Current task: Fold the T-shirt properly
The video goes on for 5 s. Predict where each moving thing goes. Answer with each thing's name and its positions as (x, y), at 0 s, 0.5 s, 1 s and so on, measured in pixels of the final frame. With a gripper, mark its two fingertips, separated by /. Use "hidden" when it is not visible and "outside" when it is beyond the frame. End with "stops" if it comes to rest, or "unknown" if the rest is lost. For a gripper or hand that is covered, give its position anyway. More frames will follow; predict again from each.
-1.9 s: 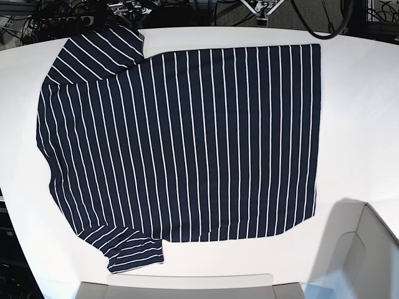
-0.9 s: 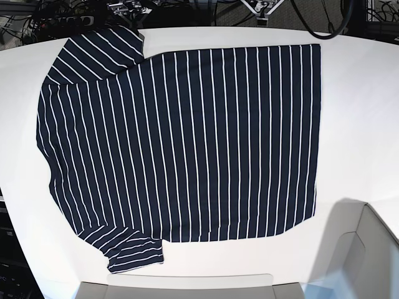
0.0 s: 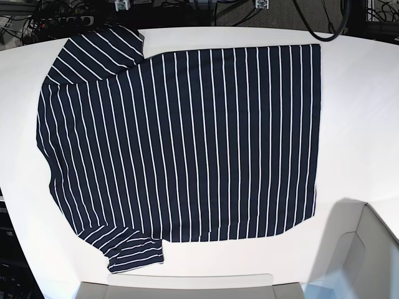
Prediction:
left gripper: outside outside outside outside (74, 40)/(81, 39) (52, 35)/(61, 34) (59, 44)/(70, 46) (53, 48)/(63, 53) (64, 53)/(75, 58) (87, 55)/(95, 57) (92, 56)/(98, 58)

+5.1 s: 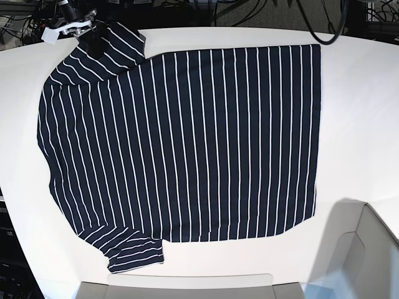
navy white-striped T-shirt: (178, 143) (178, 143) (178, 143) (178, 143) (178, 143) (178, 142) (179, 139) (179, 143) (178, 153) (178, 165) (179, 171)
left gripper: (92, 57)/(98, 59) (92, 57)/(98, 59) (92, 57)/(98, 59) (92, 56)/(97, 58) (92, 56)/(97, 58) (94, 50)/(99, 52) (80, 53)/(85, 54) (67, 70)/(71, 70) (61, 91)/(65, 91) (67, 133)/(72, 132) (72, 158)/(76, 157)
right gripper: outside (312, 39)/(325, 35) (314, 50)/(326, 46) (324, 56)/(334, 50) (307, 67)/(316, 63) (305, 65)/(310, 64) (310, 62)/(315, 61) (319, 74)/(324, 74) (328, 98)/(332, 98) (322, 130)/(326, 130) (319, 149)/(324, 150)

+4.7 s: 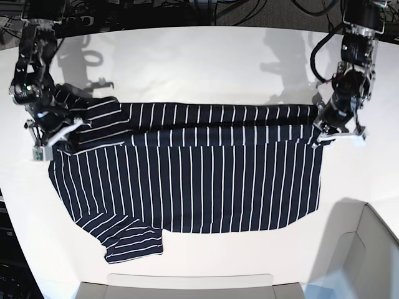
navy white-striped T-shirt: (178, 169) (180, 173) (180, 174) (181, 174) (183, 169) (186, 162) (189, 153) (197, 135) (204, 117) (206, 110) (206, 110)
left gripper: (70, 149)/(74, 149) (73, 164)/(78, 163) (73, 172)/(82, 169) (64, 181)/(77, 177) (67, 166)/(77, 163) (73, 145)/(80, 143) (77, 126)/(82, 124) (77, 113)/(81, 111) (76, 100)/(81, 98) (70, 117)/(77, 116) (69, 161)/(78, 160)
right gripper: (319, 143)/(324, 143) (320, 153)/(324, 154) (316, 157)/(322, 160) (323, 158)/(333, 162) (321, 144)/(330, 147) (315, 127)/(322, 129) (313, 109)/(317, 110) (320, 88)/(325, 90) (328, 68)/(332, 69) (333, 69)/(341, 72) (341, 88)/(352, 91)

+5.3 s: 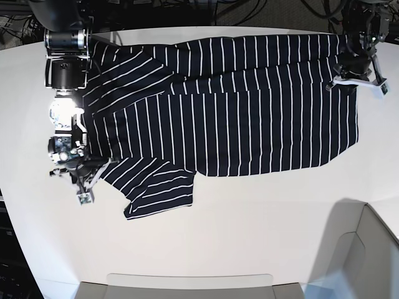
left gripper: (82, 183)/(92, 178) (82, 148)/(89, 144) (65, 186)/(81, 181) (83, 200)/(99, 190) (104, 201)/(119, 189) (114, 201)/(128, 189) (116, 200)/(130, 189) (118, 199)/(130, 189) (120, 198)/(130, 190) (123, 197)/(130, 191) (125, 196)/(130, 192)
right gripper: (340, 89)/(351, 93) (341, 93)/(353, 96) (334, 97)/(345, 100) (330, 102)/(341, 105) (329, 111)/(340, 114) (333, 146)/(347, 149) (339, 158)/(350, 163) (342, 143)/(349, 150) (346, 142)/(352, 148) (351, 144)/(355, 149) (355, 146)/(359, 150)

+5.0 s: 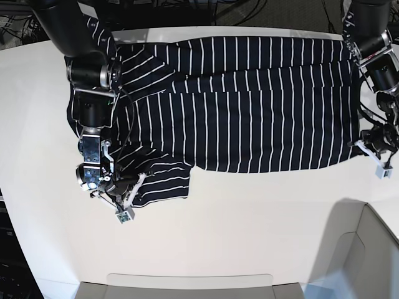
navy white-striped T-shirt: (207, 108) (208, 100) (209, 92) (206, 84) (203, 77) (200, 75) (199, 74) (200, 75) (201, 78) (201, 82) (219, 84)
left gripper: (125, 196)/(130, 192) (116, 178)/(121, 175) (106, 160)/(111, 157) (100, 133)/(105, 131) (97, 106)/(102, 103) (93, 98)/(98, 96) (92, 96)/(97, 94) (92, 97)/(97, 94) (91, 97)/(96, 94) (89, 98)/(95, 96) (79, 103)/(92, 100)
right gripper: (355, 146)/(359, 150) (359, 132)/(363, 136) (363, 118)/(367, 122) (364, 101)/(368, 105) (363, 83)/(367, 87) (360, 70)/(365, 74) (360, 67)/(367, 75) (357, 73)/(363, 79) (353, 77)/(357, 81) (353, 91)/(357, 95) (368, 91)/(372, 95)

